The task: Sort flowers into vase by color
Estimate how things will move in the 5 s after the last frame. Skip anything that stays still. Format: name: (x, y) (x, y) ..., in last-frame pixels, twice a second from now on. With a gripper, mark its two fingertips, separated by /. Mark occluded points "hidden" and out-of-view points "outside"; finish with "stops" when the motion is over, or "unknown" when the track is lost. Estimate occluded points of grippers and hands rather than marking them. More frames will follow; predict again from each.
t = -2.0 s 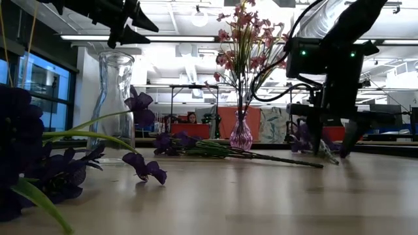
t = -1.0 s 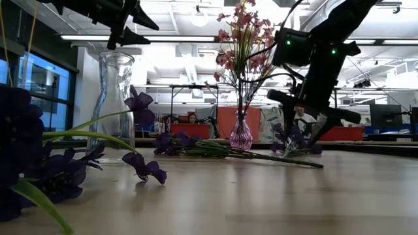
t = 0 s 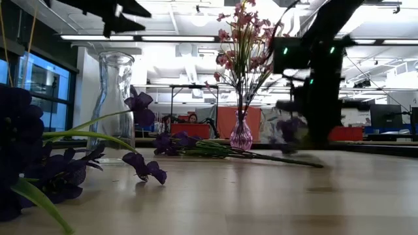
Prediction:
purple flower bunch: (297, 135) (312, 93) (217, 12) (161, 14) (119, 18) (116, 33) (112, 36) stops
purple flower bunch: (212, 148) (212, 148) (212, 148) (212, 148) (212, 148) (212, 148) (212, 148) (212, 148) (212, 148) (215, 148) (226, 116)
robot's left gripper: (146, 28)/(151, 17) (130, 7)/outside (133, 8)/outside (135, 1)/outside (135, 2)/outside (135, 2)/outside (135, 2)/outside (135, 3)/outside (135, 3)/outside (135, 3)/outside (135, 9)/outside
robot's right gripper: (318, 146)/(319, 146) (357, 97)/(357, 98) (218, 25)/(218, 25) outside outside outside (184, 9)/(190, 35) (222, 112)/(233, 120) (209, 126)/(221, 132) (211, 158)/(225, 159) (231, 127)/(231, 127)

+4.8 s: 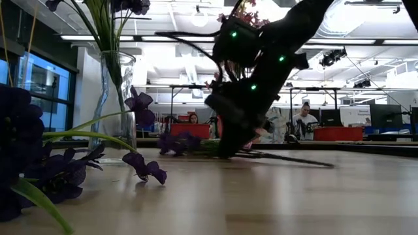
purple flower bunch: (219, 148) (234, 81) (225, 51) (213, 24) (204, 6) (200, 7) (199, 8) hidden (159, 16) (154, 22) (143, 22)
robot's left gripper: (135, 4)/outside (132, 10)/outside (134, 13)/outside outside outside outside outside outside outside outside outside
robot's right gripper: (224, 161)/(227, 161) (245, 88)/(245, 89) (236, 49)/(236, 49) outside outside outside outside outside outside outside outside

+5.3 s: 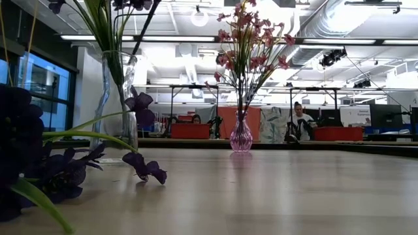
purple flower bunch: (145, 27) (127, 23) (142, 33) (140, 34) (139, 35) (134, 38) (129, 41) stops

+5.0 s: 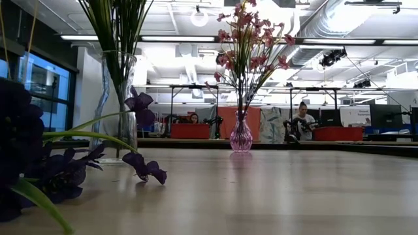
purple flower bunch: (49, 157) hidden hidden hidden (162, 11) (139, 26) (127, 29) (122, 33) stops

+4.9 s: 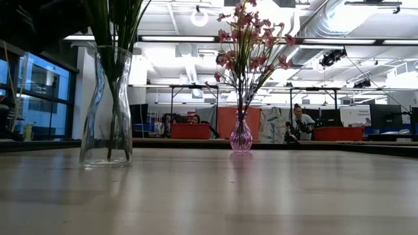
robot's left gripper: outside outside outside outside outside outside outside outside (117, 6)/(117, 6) (119, 32)/(119, 32) (112, 19)/(112, 19)

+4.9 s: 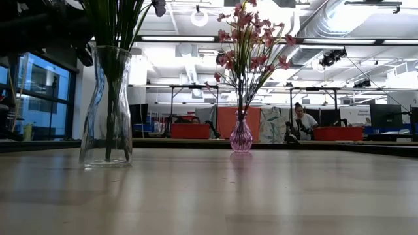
robot's right gripper: outside outside (298, 29)/(298, 29) (330, 8)/(330, 8) (341, 27)/(341, 27) (340, 49)/(340, 49) (337, 53)/(337, 53) stops

